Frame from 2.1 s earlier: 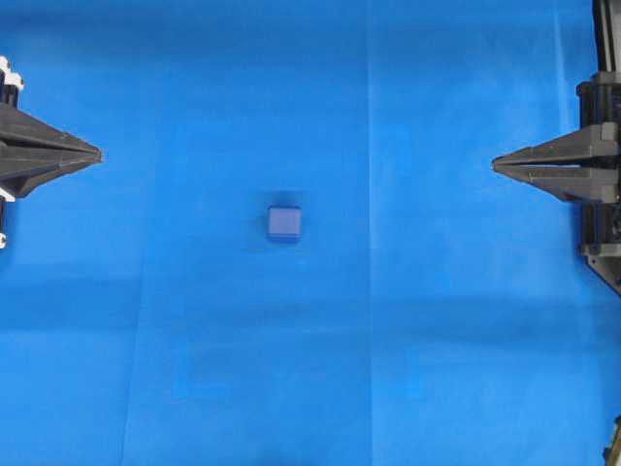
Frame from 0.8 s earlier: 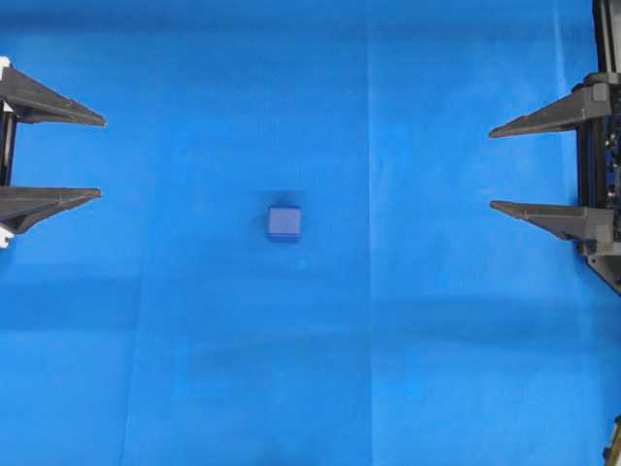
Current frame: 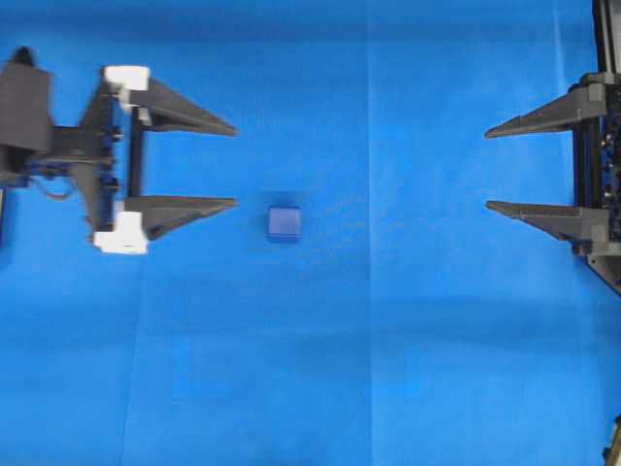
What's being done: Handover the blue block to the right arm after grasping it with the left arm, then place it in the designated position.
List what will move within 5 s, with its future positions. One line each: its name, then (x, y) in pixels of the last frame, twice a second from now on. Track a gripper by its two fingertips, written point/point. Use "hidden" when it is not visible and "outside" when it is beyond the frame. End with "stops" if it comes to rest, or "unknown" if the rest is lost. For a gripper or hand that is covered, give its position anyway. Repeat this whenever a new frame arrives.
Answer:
left gripper: (236, 131)/(236, 202) (308, 134)/(308, 204) (311, 147)/(312, 217) (300, 152)/(302, 222) (296, 151)/(299, 221) (293, 152)/(295, 221) (287, 160)/(289, 225) (282, 187)/(284, 242) (286, 198)/(288, 248) (283, 205)/(285, 242) (280, 208)/(281, 238)
right gripper: (484, 134)/(486, 205) (484, 134)/(486, 205) (485, 133)/(487, 204) (484, 133)/(486, 203) (483, 134)/(485, 204) (482, 134)/(484, 204) (481, 135)/(483, 204) (476, 137)/(478, 206) (473, 139)/(475, 207) stops

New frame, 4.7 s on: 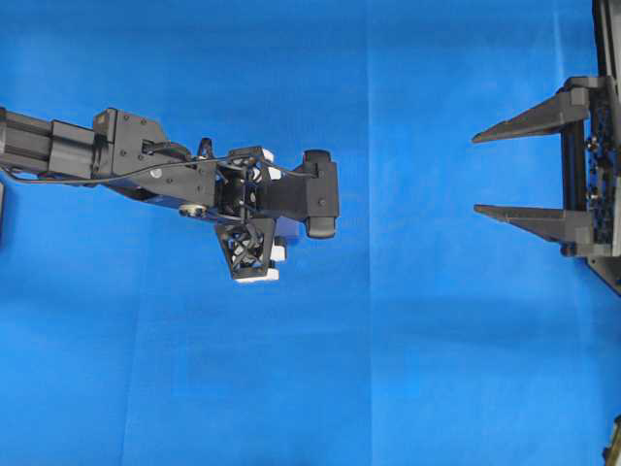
blue block: (283, 223) (280, 224) (278, 210) (277, 195) (275, 191) (275, 191) (275, 191) (279, 180) (279, 168) (274, 163) (274, 162)
left gripper: (282, 208)/(283, 238) (279, 209)/(280, 239) (275, 189)/(277, 225) (273, 170)/(277, 213) (271, 166)/(276, 211) (271, 166)/(276, 211) (271, 166)/(276, 211) (276, 153)/(287, 207) (278, 140)/(294, 202) (275, 136)/(289, 198) (275, 135)/(289, 197)
right gripper: (472, 140)/(474, 208) (472, 140)/(474, 208) (471, 140)/(473, 208) (470, 141)/(472, 208) (467, 142)/(469, 209) (467, 142)/(469, 209) (467, 142)/(469, 209) (467, 141)/(469, 208) (468, 139)/(470, 207) (463, 139)/(464, 208) (454, 146)/(450, 205)

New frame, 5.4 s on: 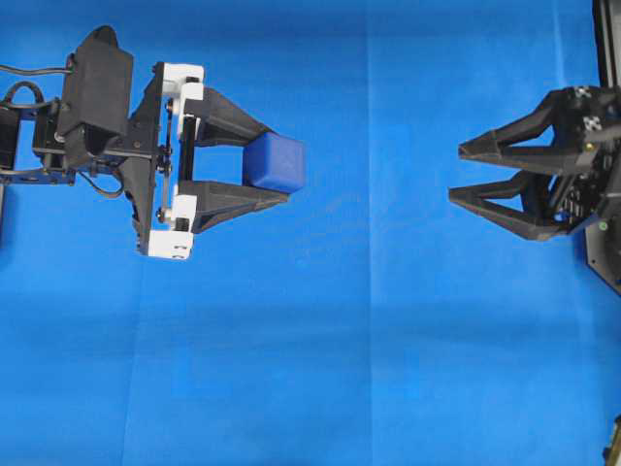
left gripper: (275, 135)/(289, 197) (275, 135)/(289, 197) (275, 135)/(289, 197) (275, 135)/(289, 197) (275, 135)/(289, 197) (275, 135)/(289, 197) (275, 135)/(289, 197) (275, 137)/(290, 199) (276, 137)/(290, 198) (280, 136)/(289, 205) (283, 135)/(288, 211)
right gripper: (459, 150)/(448, 195) (462, 158)/(447, 188) (462, 158)/(447, 188) (442, 161)/(431, 190) (393, 166)/(390, 195) (297, 171)/(304, 201) (248, 172)/(262, 201) (243, 171)/(260, 199) (240, 169)/(259, 198) stops

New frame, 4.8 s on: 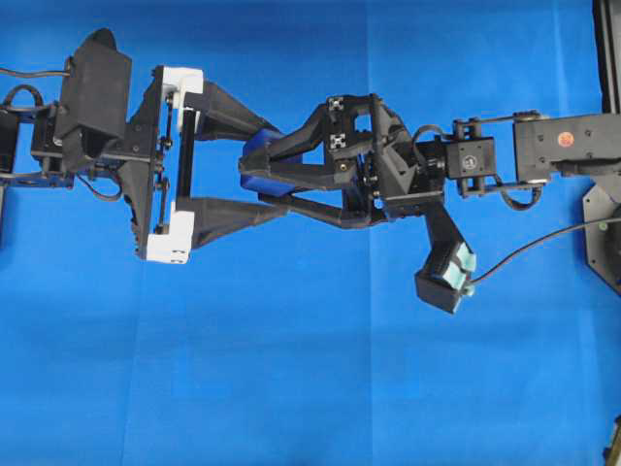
blue block: (270, 162) (271, 162) (331, 158) (383, 162) (392, 167) (395, 182) (397, 183) (397, 183) (398, 183) (404, 191) (416, 200)
left gripper: (282, 135)/(288, 210) (284, 135)/(288, 213) (277, 144)/(275, 213) (259, 144)/(256, 214) (256, 144)/(253, 214) (256, 144)/(253, 214) (256, 144)/(253, 214) (256, 145)/(253, 215) (256, 147)/(253, 217) stops
right gripper: (239, 165)/(258, 196) (240, 165)/(259, 196) (302, 160)/(316, 193) (355, 163)/(366, 196) (365, 170)/(375, 202) (367, 151)/(376, 214) (369, 151)/(376, 219) (370, 151)/(377, 219) (371, 150)/(377, 219) (376, 160)/(383, 226) (386, 172)/(394, 233)

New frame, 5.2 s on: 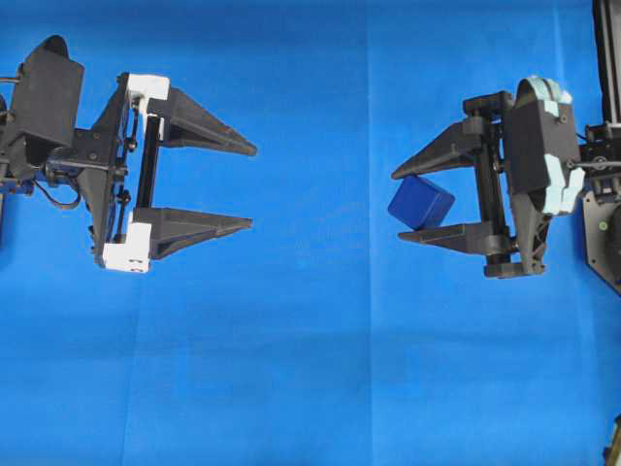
blue block: (421, 203) (422, 204) (419, 206) (376, 221) (331, 228) (288, 233) (281, 235) (280, 236) (290, 236) (301, 237) (308, 238)
right gripper: (391, 176)/(398, 235) (392, 177)/(399, 236) (390, 178)/(396, 238) (350, 196)/(354, 250) (309, 205)/(312, 255) (270, 211)/(273, 258) (266, 215)/(268, 260) (263, 214)/(265, 260) (263, 211)/(265, 260) (263, 208)/(265, 260) (278, 194)/(282, 251)

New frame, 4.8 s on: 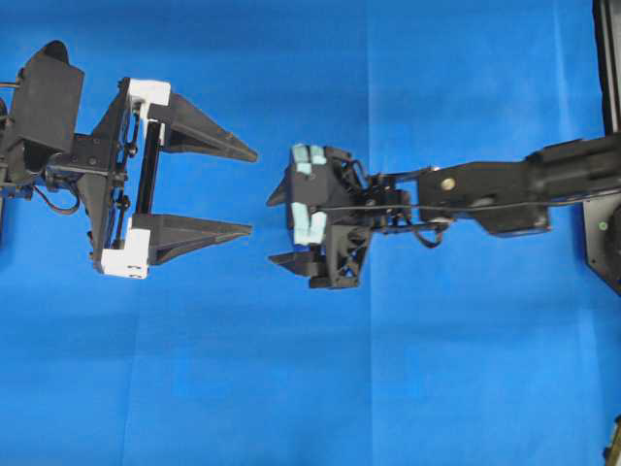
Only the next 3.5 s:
right gripper: (266, 203)/(269, 257) (303, 178)/(307, 241) (360, 148)/(364, 220) (382, 139)/(387, 213) (398, 132)/(403, 209) (389, 137)/(394, 212) (381, 142)/(385, 216) (374, 147)/(378, 218)

